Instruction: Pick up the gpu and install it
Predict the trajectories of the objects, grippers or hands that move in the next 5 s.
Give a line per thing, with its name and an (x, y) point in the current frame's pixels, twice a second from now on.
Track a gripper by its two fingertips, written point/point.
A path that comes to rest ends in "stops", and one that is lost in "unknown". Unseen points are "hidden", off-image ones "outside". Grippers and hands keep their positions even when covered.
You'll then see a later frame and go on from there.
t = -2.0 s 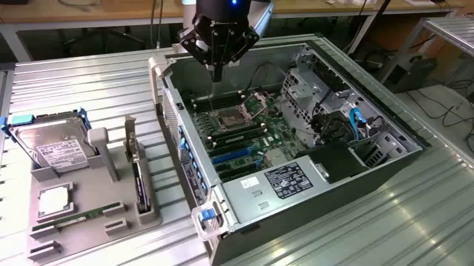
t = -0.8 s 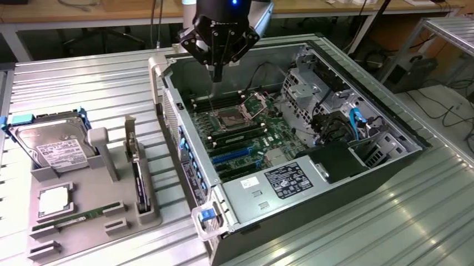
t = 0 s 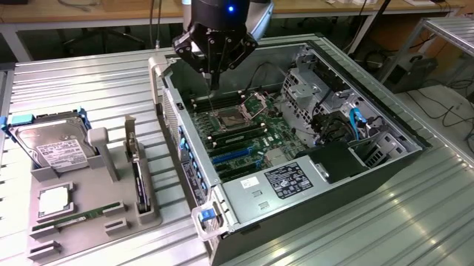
gripper: (213, 88)/(213, 88) (202, 95)/(202, 95) (191, 102)/(190, 102) (180, 108)/(180, 108) (163, 118)/(163, 118) (148, 127)/(147, 127) (136, 134)/(136, 134) (136, 134)/(136, 134) (136, 134)/(136, 134) (136, 134)/(136, 134) (143, 133)/(129, 135)

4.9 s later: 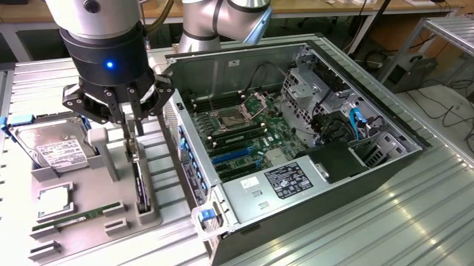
gripper: (142, 133)/(130, 135) (147, 131)/(125, 136) (146, 134)/(123, 138) (144, 140)/(122, 144) (142, 146)/(121, 150) (142, 149)/(121, 154) (143, 153)/(123, 157) (144, 156)/(124, 161) (144, 160)/(125, 164) (145, 164)/(126, 168) (146, 167)/(127, 171)

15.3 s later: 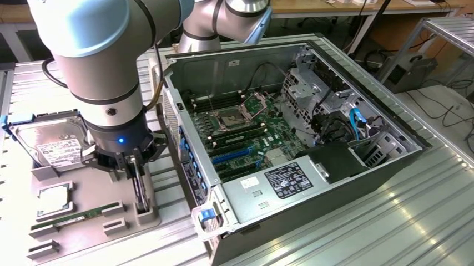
graphics card: (136, 172) (134, 170) (133, 168) (131, 165) (135, 156) (141, 146) (146, 135) (156, 125) (177, 117) (198, 112) (212, 109)
gripper: (140, 174)/(131, 176) (139, 172)/(130, 174) (138, 169)/(129, 172) (137, 164)/(127, 167) (137, 157)/(127, 159) (139, 146)/(128, 149) (144, 133)/(133, 135) (158, 118)/(146, 120) (176, 107)/(165, 110) (200, 102)/(189, 104) (214, 99)/(204, 101)

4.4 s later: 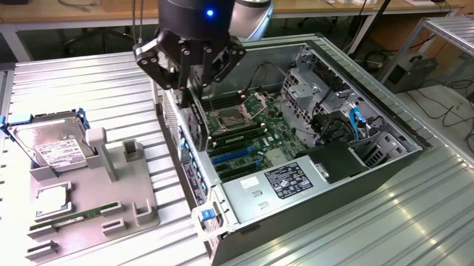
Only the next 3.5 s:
graphics card: (195, 112) (209, 110) (222, 107) (234, 106) (246, 104) (256, 104) (261, 104) (264, 105)
gripper: (195, 103)/(184, 105) (211, 100)/(201, 102) (224, 99)/(214, 101) (237, 98)/(228, 100) (247, 97)/(239, 99) (258, 97)/(250, 99) (266, 99)/(259, 100) (266, 99)/(259, 100)

